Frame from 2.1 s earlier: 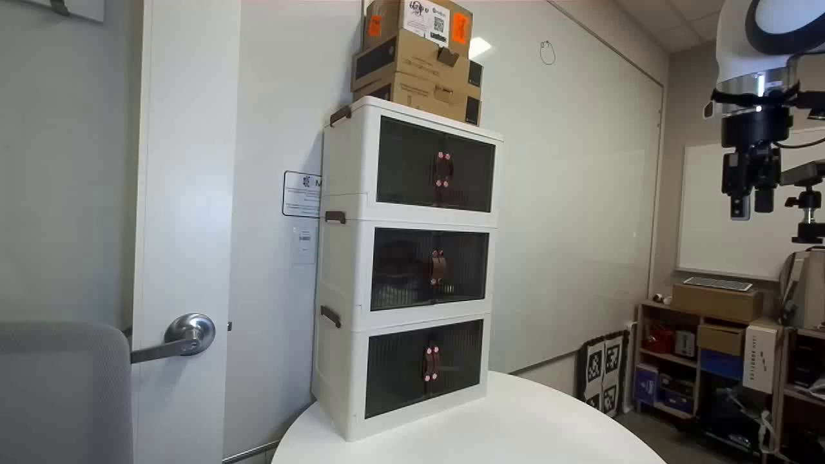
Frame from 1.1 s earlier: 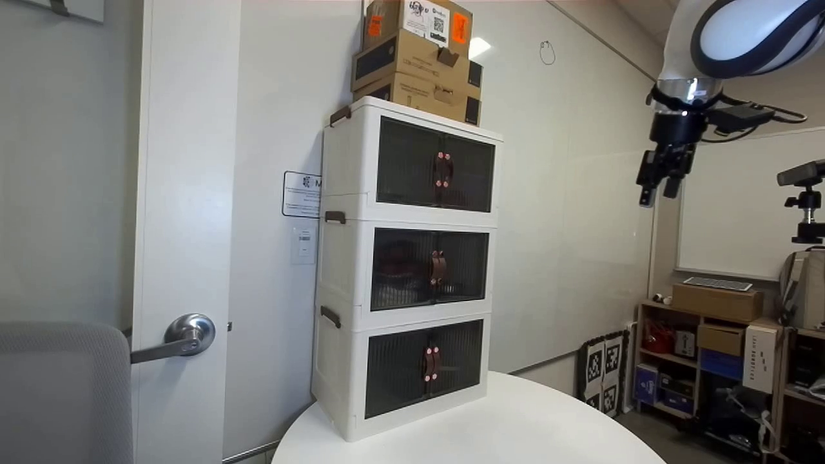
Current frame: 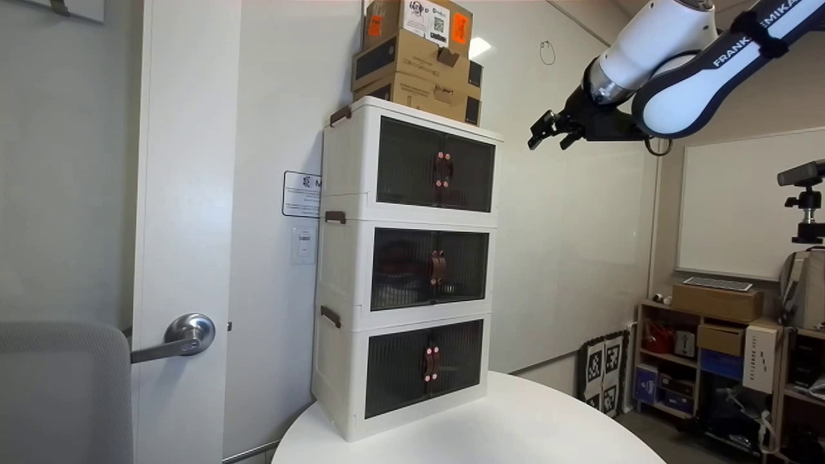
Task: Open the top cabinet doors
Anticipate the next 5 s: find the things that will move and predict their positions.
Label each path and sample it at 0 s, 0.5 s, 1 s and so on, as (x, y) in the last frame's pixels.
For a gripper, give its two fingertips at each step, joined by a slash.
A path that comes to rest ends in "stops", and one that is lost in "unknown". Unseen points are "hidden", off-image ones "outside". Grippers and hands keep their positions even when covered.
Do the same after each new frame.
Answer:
gripper: (558, 146)/(529, 147) (537, 138)/(508, 136) (515, 150)/(487, 146) (512, 155)/(484, 150) (517, 146)/(489, 141) (509, 142)/(481, 134) (498, 151)/(471, 145) (481, 163)/(455, 160) (467, 175)/(442, 175) (448, 170)/(423, 171) (438, 169)/(426, 170)

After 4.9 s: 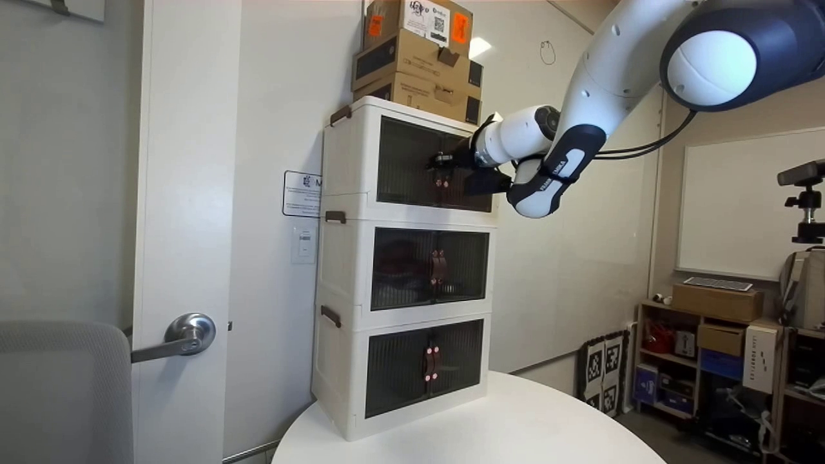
gripper: (440, 169)/(424, 170) (432, 170)/(430, 170) (432, 170)/(430, 170) (431, 170)/(429, 170) (432, 169)/(430, 169) (433, 169)/(430, 168) (434, 168)/(432, 168) (437, 167)/(435, 167) (436, 166)/(434, 166) (431, 164)/(428, 163) (421, 160)/(417, 159)

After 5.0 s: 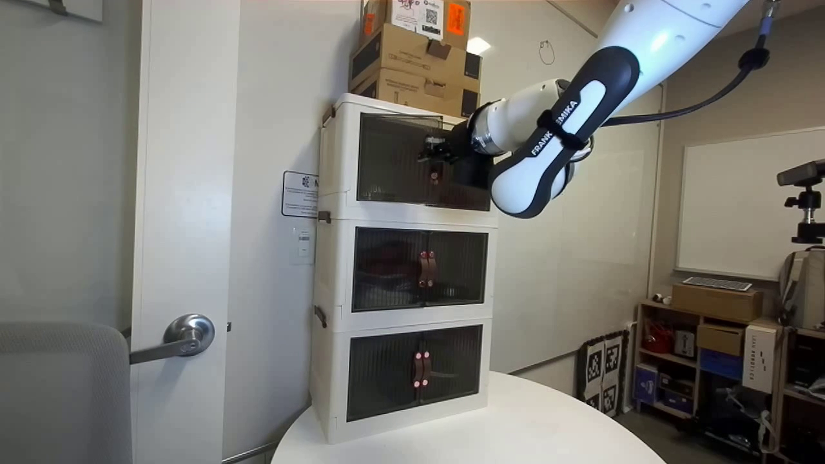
left-hinged tinted cabinet door: (400, 159) (398, 156) (396, 154) (383, 148) (367, 146) (383, 148) stops
gripper: (421, 160)/(417, 159) (406, 167)/(383, 160) (401, 167)/(370, 158) (375, 161)/(345, 148) (363, 157)/(334, 139) (398, 204)/(375, 179) (434, 225)/(414, 190) (463, 215)/(438, 182) (466, 194)/(438, 172) (460, 192)/(433, 185) (456, 173)/(431, 176)

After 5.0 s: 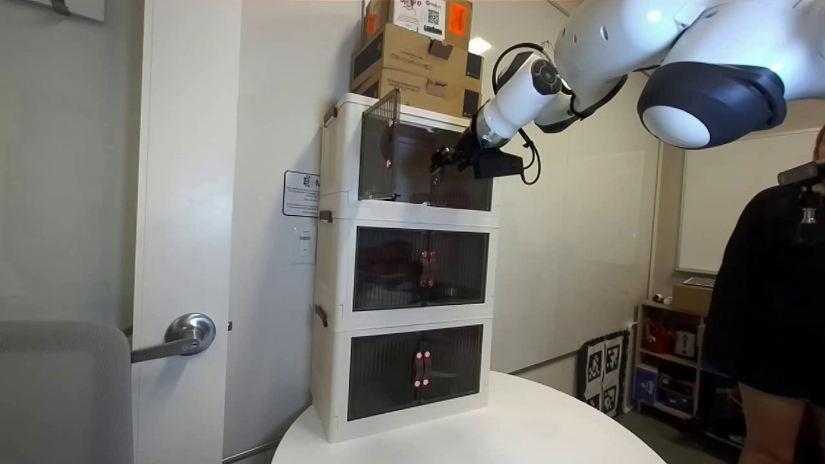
right-hinged tinted cabinet door: (462, 170) (462, 170) (462, 170) (462, 170) (463, 170) (464, 170) (470, 169) (486, 168) (506, 168) (522, 172) (524, 173)
gripper: (456, 173)/(431, 176) (455, 159)/(429, 164) (450, 169)/(424, 173) (435, 177)/(422, 177) (423, 175)/(422, 175) (427, 172)/(425, 172) (440, 168)/(437, 168) (469, 167)/(466, 167) (522, 157)/(506, 156) (576, 136)/(542, 139) (563, 120)/(529, 121)

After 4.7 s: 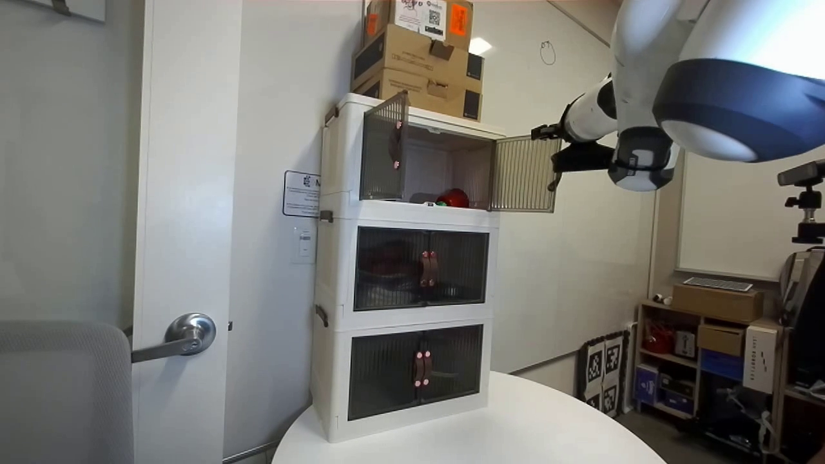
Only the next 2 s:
gripper: (573, 136)/(538, 139) (549, 95)/(516, 92) (507, 94)/(478, 81) (470, 124)/(445, 101) (467, 126)/(443, 103)

